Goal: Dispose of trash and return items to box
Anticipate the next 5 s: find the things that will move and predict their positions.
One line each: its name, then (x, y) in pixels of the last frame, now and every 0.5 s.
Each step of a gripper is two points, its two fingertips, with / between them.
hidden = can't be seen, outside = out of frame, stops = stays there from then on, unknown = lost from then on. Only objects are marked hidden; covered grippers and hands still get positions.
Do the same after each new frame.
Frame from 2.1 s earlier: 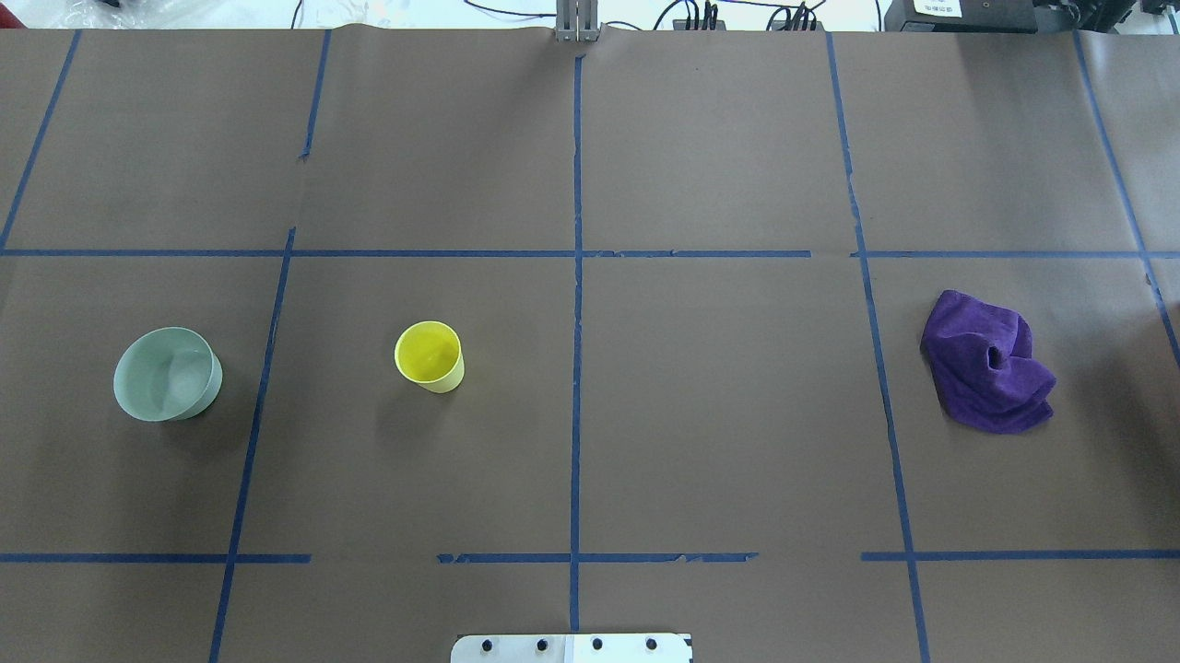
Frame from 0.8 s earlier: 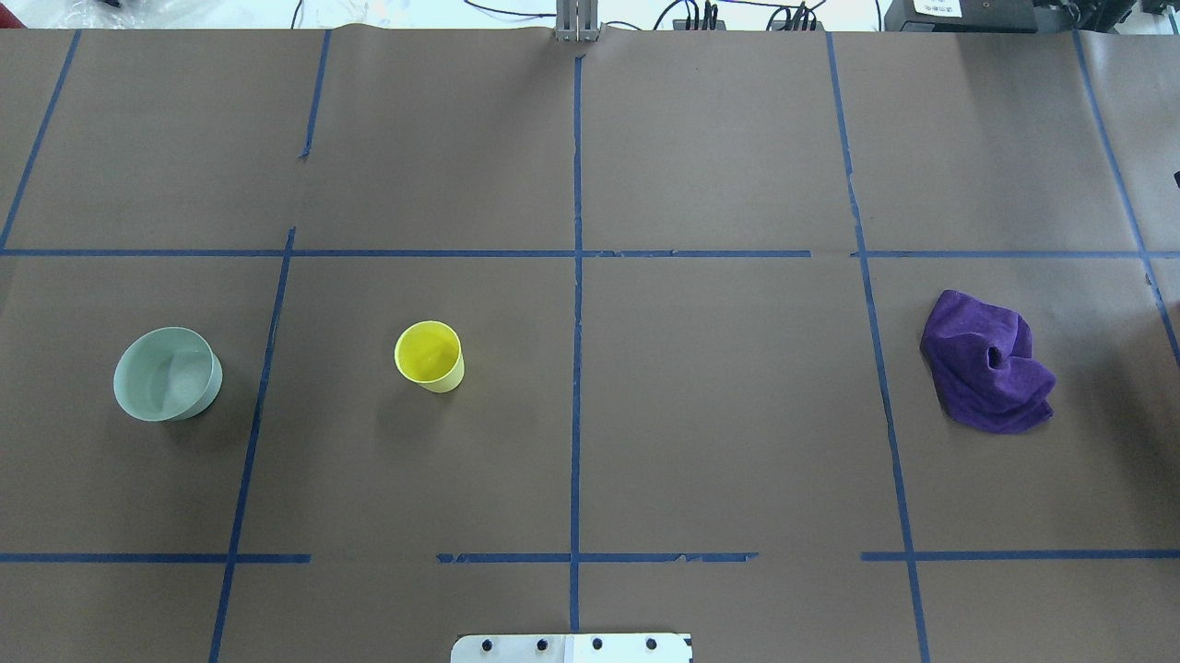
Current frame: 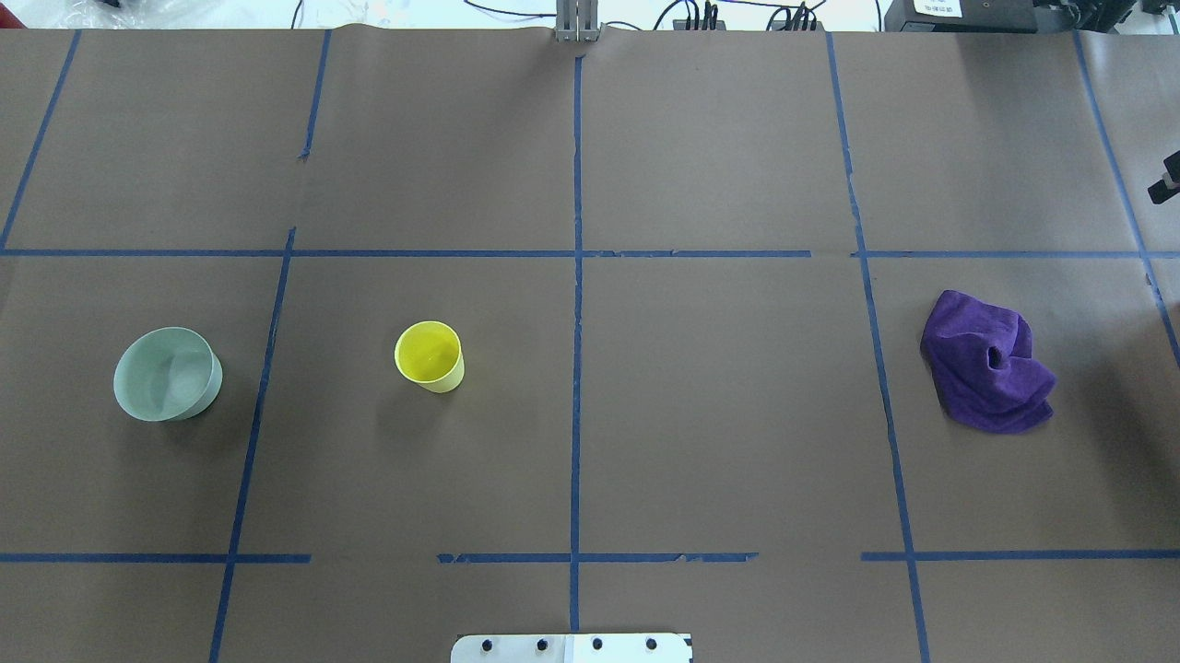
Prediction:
yellow plastic cup: (430, 355) (430, 355) (430, 355) (430, 355) (430, 355) (430, 362) (427, 371) (395, 303) (191, 269) (2, 284) hidden
robot's left gripper: outside (71, 270)/(134, 277) (279, 328)/(347, 325) (329, 330)/(396, 326) (352, 355)/(418, 353) (380, 371)/(436, 371) (416, 385)/(420, 385) (407, 329)/(410, 329) (187, 245)/(191, 246) outside outside
robot's right gripper: (1154, 195)/outside (1147, 195)/outside (1147, 195)/outside (1148, 196)/outside (1148, 197)/outside (1149, 198)/outside (1146, 199)/outside (1144, 200)/outside (1141, 200)/outside (1128, 207)/outside (1128, 210)/outside

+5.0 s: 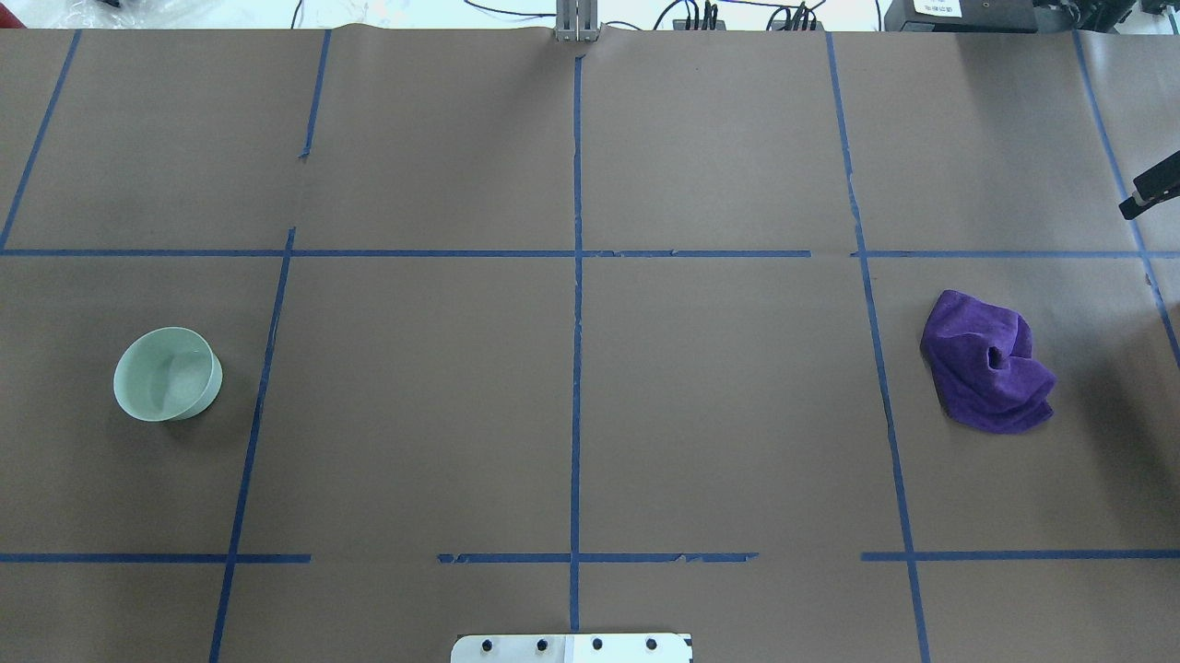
purple cloth: (986, 363) (986, 363) (986, 363) (986, 363) (986, 363) (986, 363) (986, 363) (989, 364) (1026, 333) hidden hidden
robot's left gripper: outside outside outside outside outside outside outside outside outside/(38, 265) (30, 295)/(86, 289) (44, 297)/(102, 290)
robot's right gripper: (1128, 211)/outside (1130, 214)/outside (1119, 215)/outside (1117, 215)/(1178, 211) (1096, 220)/(1157, 220) (989, 274)/(1047, 289) (946, 325)/(1002, 349) (969, 352)/(987, 359) (1064, 304)/(1066, 305) outside outside

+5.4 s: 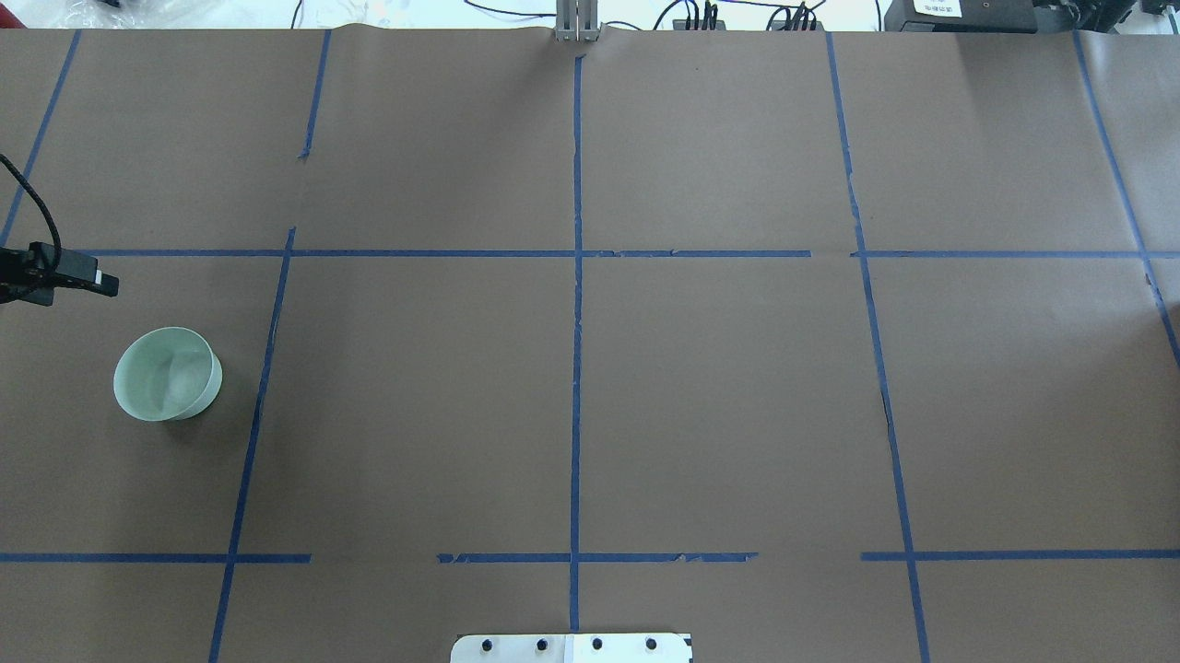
robot's left gripper: (58, 298)/(118, 290) (97, 334)/(160, 326) (99, 369)/(162, 362) (111, 387)/(165, 383) (130, 392)/(153, 390) (138, 384)/(140, 383) outside outside outside outside outside

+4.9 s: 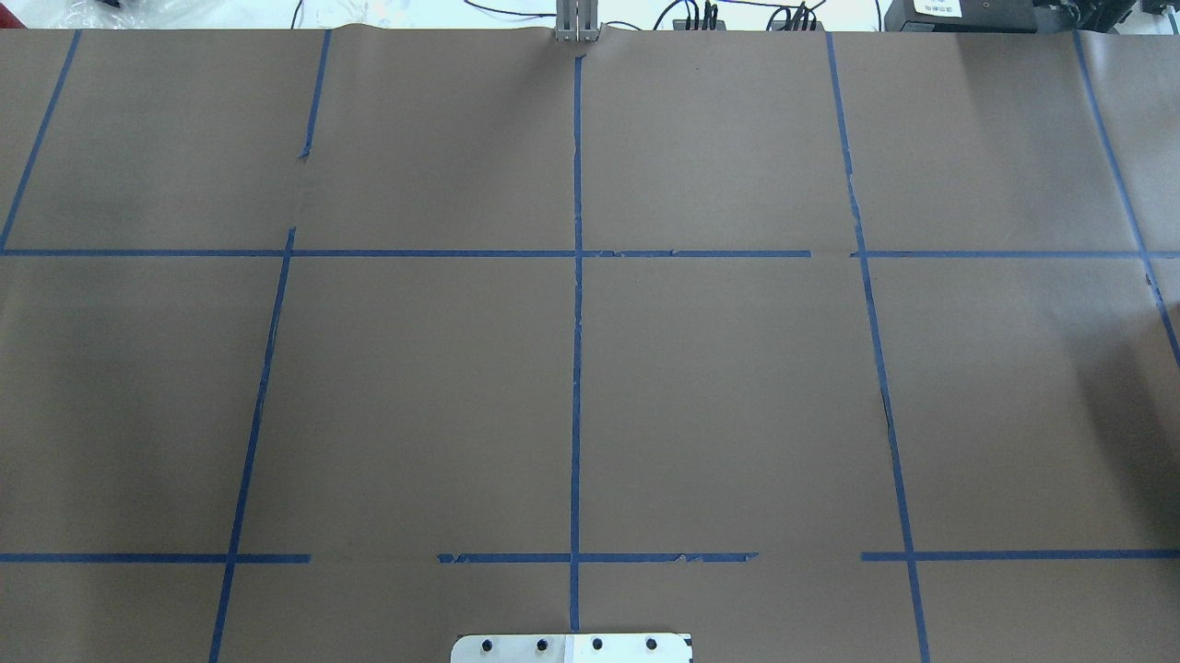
robot's left gripper: outside outside outside/(21, 250) outside/(70, 263) outside outside outside outside outside outside outside
robot's right gripper: outside (1176, 209)/outside (1156, 220)/outside (1148, 228)/outside (1177, 245)/outside outside outside outside outside stops

